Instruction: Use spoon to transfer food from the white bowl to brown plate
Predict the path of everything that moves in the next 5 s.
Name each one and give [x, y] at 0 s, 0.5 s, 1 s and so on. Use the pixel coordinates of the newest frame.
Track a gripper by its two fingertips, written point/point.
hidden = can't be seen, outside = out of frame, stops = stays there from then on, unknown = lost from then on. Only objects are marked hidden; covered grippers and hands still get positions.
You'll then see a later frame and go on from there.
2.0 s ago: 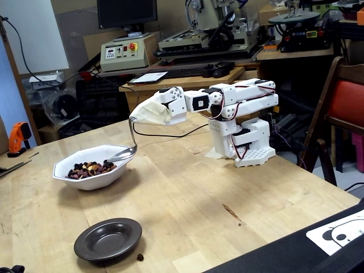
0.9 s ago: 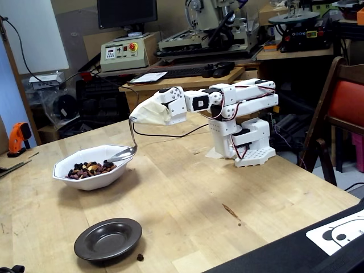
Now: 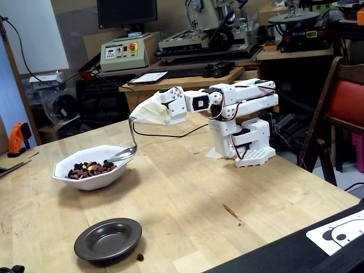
bent metal spoon: [127, 148] [127, 148] [127, 148] [127, 148] [127, 148] [126, 145] [122, 132] [121, 109] [107, 98] [92, 98] [89, 102]
white taped gripper: [130, 117]/[131, 121] [130, 117]/[131, 121] [130, 117]/[131, 121] [130, 117]/[131, 121] [130, 117]/[131, 121] [130, 114]/[131, 118] [128, 101]/[129, 105] [130, 80]/[131, 84] [114, 66]/[115, 71] [103, 67]/[103, 71] [104, 73]/[105, 78]

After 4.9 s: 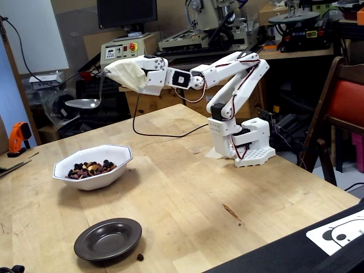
bent metal spoon: [89, 98] [90, 121] [86, 131] [95, 130] [100, 127] [98, 126] [97, 130] [102, 140] [106, 151] [104, 153] [97, 148]
white taped gripper: [105, 69]/[105, 73] [104, 90]/[104, 95] [95, 105]/[96, 110] [99, 108]/[100, 112] [102, 106]/[104, 110] [101, 109]/[102, 113] [99, 115]/[101, 119] [102, 129]/[104, 132] [106, 141]/[108, 144] [103, 143]/[105, 146] [97, 139]/[99, 142]

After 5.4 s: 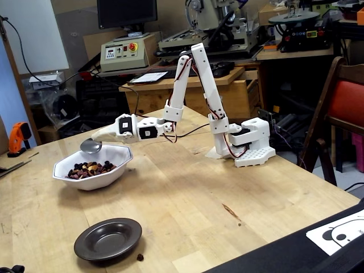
bent metal spoon: [92, 144] [95, 153] [98, 162] [99, 167] [98, 169] [98, 169] [91, 165] [86, 156] [81, 146] [80, 143] [83, 137]
small portion of almonds and dried fruit: [91, 171] [91, 172] [91, 173] [91, 174] [90, 175] [90, 175] [85, 170] [79, 161] [73, 151] [71, 149] [74, 143]
white taped gripper: [92, 136]/[94, 139] [95, 144]/[97, 147] [98, 153]/[100, 155] [99, 156]/[101, 158] [98, 155]/[100, 159] [97, 153]/[99, 157] [94, 144]/[95, 149] [91, 133]/[92, 138] [89, 122]/[90, 127] [87, 118]/[88, 122] [87, 110]/[89, 115]

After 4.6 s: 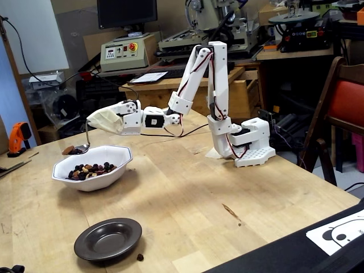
bent metal spoon: [80, 144] [84, 135] [94, 148] [110, 166] [126, 184] [128, 196] [123, 205] [109, 206] [99, 202] [92, 195] [88, 190]
small portion of almonds and dried fruit: [72, 151] [75, 141] [87, 156] [105, 175] [123, 193] [125, 205] [116, 220] [104, 223] [98, 221] [106, 236] [109, 241]
white taped gripper: [87, 119]/[88, 123] [88, 108]/[89, 113] [98, 117]/[100, 121] [113, 132]/[115, 137] [127, 148]/[130, 152] [129, 159]/[132, 164] [125, 170]/[128, 174] [115, 173]/[117, 178] [110, 173]/[113, 177] [109, 172]/[112, 176] [109, 170]/[112, 174]

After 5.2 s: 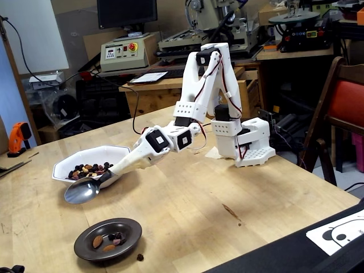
bent metal spoon: [86, 188] [94, 189] [101, 190] [85, 175] [87, 167] [102, 163] [110, 150] [127, 172] [119, 159] [116, 150] [123, 155]
white taped gripper: [109, 169]/[112, 173] [109, 161]/[111, 166] [109, 153]/[110, 158] [93, 140]/[94, 144] [93, 134]/[95, 139] [106, 131]/[107, 136] [112, 119]/[114, 123] [124, 143]/[126, 147] [121, 131]/[123, 135] [122, 119]/[123, 124] [129, 123]/[131, 127]

